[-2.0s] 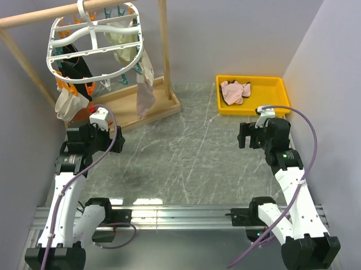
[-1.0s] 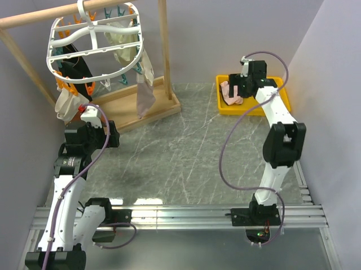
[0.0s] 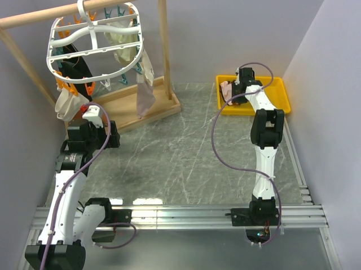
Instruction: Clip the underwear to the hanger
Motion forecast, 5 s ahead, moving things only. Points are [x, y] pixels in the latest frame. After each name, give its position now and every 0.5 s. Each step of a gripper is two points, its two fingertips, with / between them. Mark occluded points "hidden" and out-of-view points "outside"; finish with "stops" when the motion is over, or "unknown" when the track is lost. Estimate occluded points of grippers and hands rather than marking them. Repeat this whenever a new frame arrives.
pink underwear with navy trim: [233, 92] [233, 88] [233, 81] [218, 120] [203, 148] [192, 144] [191, 144] [191, 144] [193, 145] [201, 152] [201, 151]
robot's left gripper: [98, 136]/[119, 136] [100, 135]/[120, 136] [109, 134]/[128, 142] [119, 142]/[133, 156] [124, 145]/[135, 161] [141, 146]/[148, 164] [201, 142]/[201, 155] [213, 148]/[213, 162] [211, 152]/[211, 152] [214, 129]/[214, 129] [204, 131]/[204, 131]
robot's right gripper: [234, 103]/[238, 103] [236, 89]/[236, 89] [241, 64]/[241, 64] [224, 105]/[224, 105] [204, 134]/[204, 134] [183, 125]/[192, 123] [232, 108]/[243, 109] [243, 118]/[253, 122] [244, 118]/[254, 122] [245, 122]/[255, 124] [241, 135]/[248, 135]

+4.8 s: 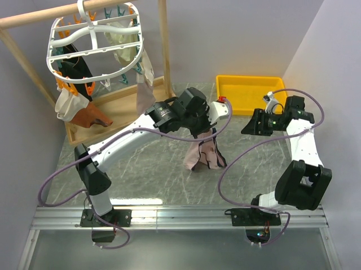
pink underwear with navy trim: [204, 152] [193, 149] [188, 148] [186, 148] [184, 149] [190, 143] [194, 139] [199, 157] [201, 168] stops
robot's left gripper: [208, 131]/[208, 131] [190, 126]/[190, 126] [183, 128]/[183, 128] [183, 129]/[183, 129] [180, 130]/[180, 130] [175, 136]/[175, 136] [170, 126]/[170, 126] [170, 150]/[170, 151] [166, 147]/[171, 152] [171, 150]/[175, 154] [171, 163]/[174, 166]
robot's right gripper: [242, 132]/[250, 133] [234, 146]/[238, 146] [217, 152]/[220, 153] [208, 147]/[213, 148] [204, 145]/[206, 146] [209, 143]/[209, 143] [229, 123]/[229, 123] [235, 144]/[235, 144] [225, 151]/[225, 151] stops

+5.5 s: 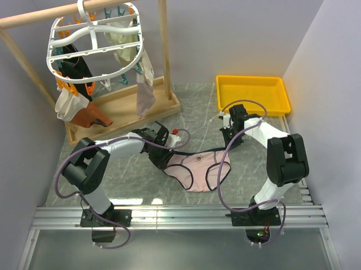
pink underwear with navy trim: [199, 169] [197, 171] [195, 170] [187, 166] stops
robot's left gripper: [162, 164]/[165, 169] [168, 150]/[173, 156] [168, 156]/[168, 156] [157, 148]/[159, 149] [149, 124]/[161, 140] [114, 115]/[133, 119] [69, 108]/[81, 103] [75, 93]/[85, 91] [79, 87]/[87, 86] [84, 84]/[88, 83] [86, 83]/[86, 83]
robot's right gripper: [226, 150]/[226, 150] [221, 155]/[226, 153] [222, 155]/[228, 153] [219, 144]/[225, 143] [227, 118]/[242, 113] [218, 118]/[234, 111] [175, 101]/[189, 90] [140, 86]/[154, 74] [134, 110]/[148, 98] [120, 112]/[133, 100] [102, 109]/[109, 103]

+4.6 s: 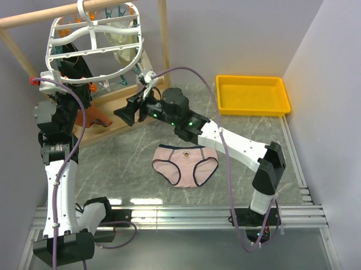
robot's left gripper: [85, 83]/[87, 83] [87, 84]/[87, 84] [87, 86]/[87, 86] [88, 86]/[88, 86] [88, 87]/[88, 87] [85, 92]/[96, 90] [87, 85]/[99, 84] [88, 86]/[99, 85] [93, 84]/[101, 83] [97, 82]/[97, 82] [97, 81]/[97, 81]
robot's right gripper: [114, 111]/[126, 100] [101, 109]/[107, 103] [97, 107]/[103, 99] [94, 103]/[101, 95] [89, 97]/[96, 89] [93, 91]/[96, 88] [93, 93]/[96, 90] [94, 93]/[96, 90] [95, 93]/[97, 90] [97, 95]/[101, 90] [128, 125]/[133, 117]

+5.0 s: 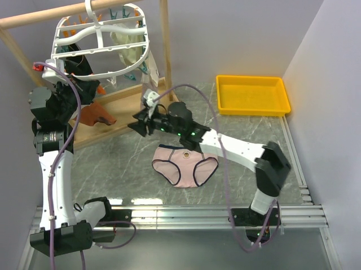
pink underwear with navy trim: [186, 165] [186, 165] [186, 165] [186, 165] [186, 165] [183, 165] [161, 153] [138, 140] [133, 129] [128, 126] [129, 119]
robot's right gripper: [128, 125]/[133, 117] [154, 147]/[160, 141] [162, 155]/[174, 148] [162, 153]/[177, 145] [163, 154]/[176, 146] [163, 154]/[163, 154] [154, 140]/[154, 140] [133, 121]/[133, 121] [123, 113]/[123, 113] [119, 106]/[119, 106] [115, 99]/[115, 99]

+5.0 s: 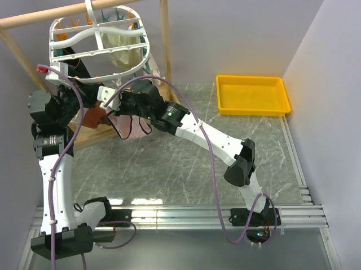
robot's left gripper: [102, 84]/[102, 84] [102, 84]/[102, 84] [103, 85]/[103, 85] [102, 85]/[102, 85] [102, 85]/[102, 85] [102, 85]/[102, 85] [101, 85]/[101, 85] [101, 86]/[101, 86] [100, 86]/[100, 86] [99, 86]/[102, 87] [97, 91]/[108, 93]

